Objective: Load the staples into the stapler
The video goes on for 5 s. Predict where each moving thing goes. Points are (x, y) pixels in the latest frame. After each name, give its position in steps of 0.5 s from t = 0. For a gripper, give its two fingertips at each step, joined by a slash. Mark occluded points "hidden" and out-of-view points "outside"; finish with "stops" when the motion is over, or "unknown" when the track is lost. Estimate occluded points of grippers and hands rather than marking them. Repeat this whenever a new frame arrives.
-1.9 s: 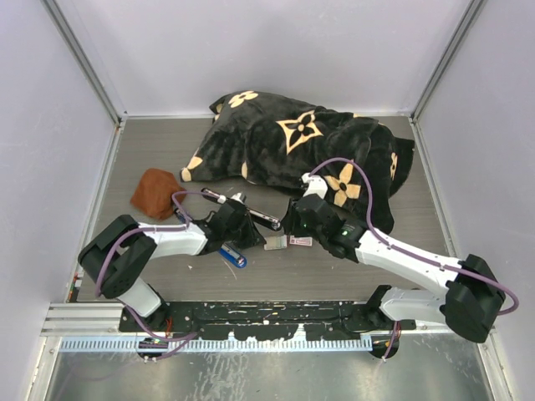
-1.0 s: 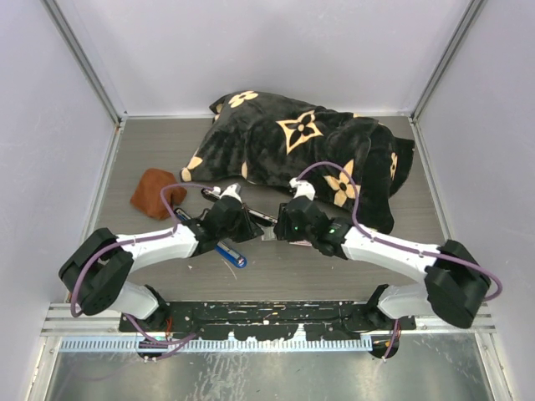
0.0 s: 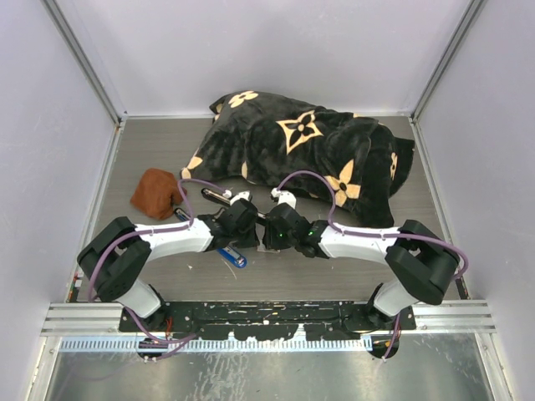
robot's left gripper: (257, 242)/(258, 242) (258, 243)/(259, 242) (257, 244)/(257, 244) (256, 244)/(257, 244) (254, 239)/(261, 238) (231, 233)/(243, 230) stops

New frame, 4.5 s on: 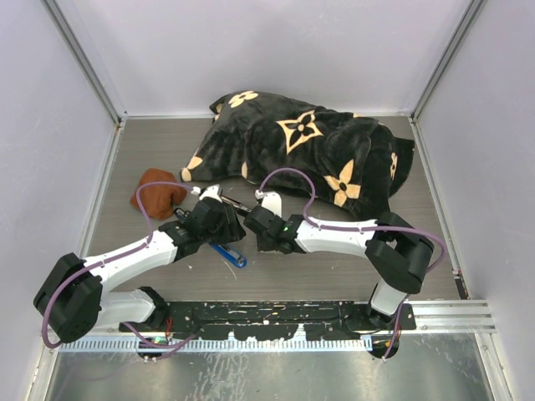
robot's left gripper: (229, 234)/(244, 232) (229, 234)/(243, 232) (229, 234)/(244, 231) (228, 234)/(243, 231) (225, 232)/(241, 229) (221, 225)/(237, 219) (226, 215)/(239, 207) (225, 212)/(236, 206) stops
robot's right gripper: (261, 243)/(268, 242) (263, 246)/(270, 245) (263, 246)/(270, 245) (264, 242)/(269, 241) (268, 237)/(272, 236) (271, 215)/(274, 213) (269, 213)/(272, 211) (261, 210)/(264, 207) (258, 215)/(260, 212) stops

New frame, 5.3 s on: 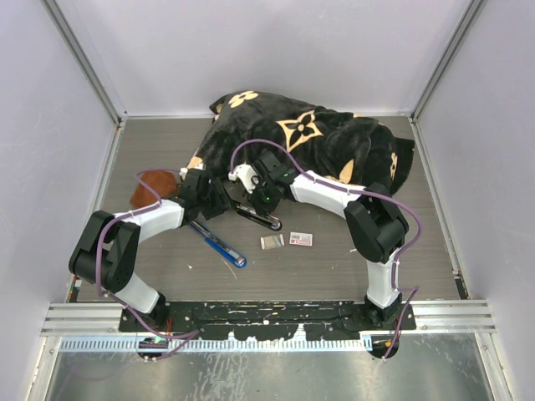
robot's left gripper: (223, 210)/(234, 204) (223, 210)/(234, 204) (223, 210)/(234, 204) (223, 210)/(234, 204) (223, 209)/(234, 203) (223, 209)/(234, 203) (223, 209)/(234, 203) (223, 209)/(234, 203) (223, 208)/(234, 202) (217, 203)/(230, 198) (206, 205)/(220, 199)
robot's right gripper: (258, 214)/(260, 211) (258, 214)/(260, 211) (257, 215)/(259, 211) (256, 215)/(258, 212) (257, 214)/(258, 211) (257, 214)/(259, 211) (256, 214)/(258, 211) (256, 215)/(259, 209) (252, 212)/(257, 204) (257, 211)/(263, 207) (259, 225)/(269, 219)

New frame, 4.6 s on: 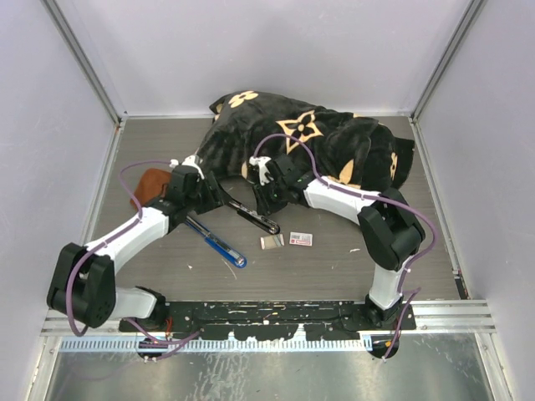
robot's left gripper: (216, 203)/(229, 197) (206, 205)/(220, 200) (201, 208)/(216, 203) (183, 193)/(202, 188) (171, 193)/(193, 190) stops
robot's right gripper: (258, 214)/(264, 210) (258, 226)/(268, 220) (250, 236)/(259, 229) (252, 215)/(260, 210) (247, 219)/(255, 215) (249, 222)/(256, 218) (249, 221)/(254, 218) (248, 222)/(254, 219) (248, 225)/(251, 223) (251, 226)/(253, 225) (250, 227)/(259, 224)

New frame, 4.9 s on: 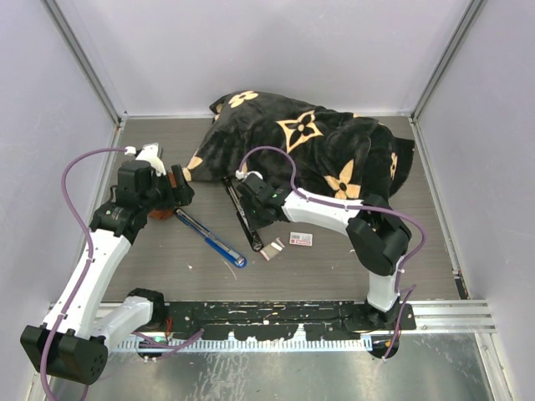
robot's left gripper: (168, 194)/(192, 191) (172, 196)/(195, 193) (177, 197)/(199, 194) (179, 198)/(201, 194) (179, 198)/(200, 194) (179, 198)/(200, 194) (179, 198)/(200, 194) (183, 201)/(204, 198) (198, 206)/(218, 203) (217, 217)/(236, 213) (228, 232)/(247, 226)
robot's right gripper: (251, 227)/(257, 225) (249, 222)/(260, 220) (246, 228)/(257, 226) (244, 231)/(253, 229) (244, 230)/(253, 228) (244, 229)/(252, 226) (244, 229)/(252, 227) (243, 231)/(250, 229) (242, 233)/(250, 231) (254, 220)/(265, 217) (273, 220)/(284, 219)

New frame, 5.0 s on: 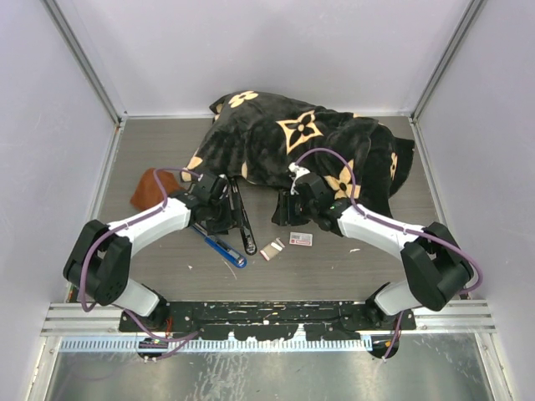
robot's left gripper: (228, 232)/(247, 227) (231, 231)/(250, 226) (234, 232)/(249, 228) (238, 231)/(246, 229) (234, 234)/(241, 233) (233, 234)/(239, 234) (234, 234)/(237, 235) (235, 235)/(237, 235) (236, 234)/(237, 234) (228, 236)/(229, 237) (224, 235)/(229, 237)

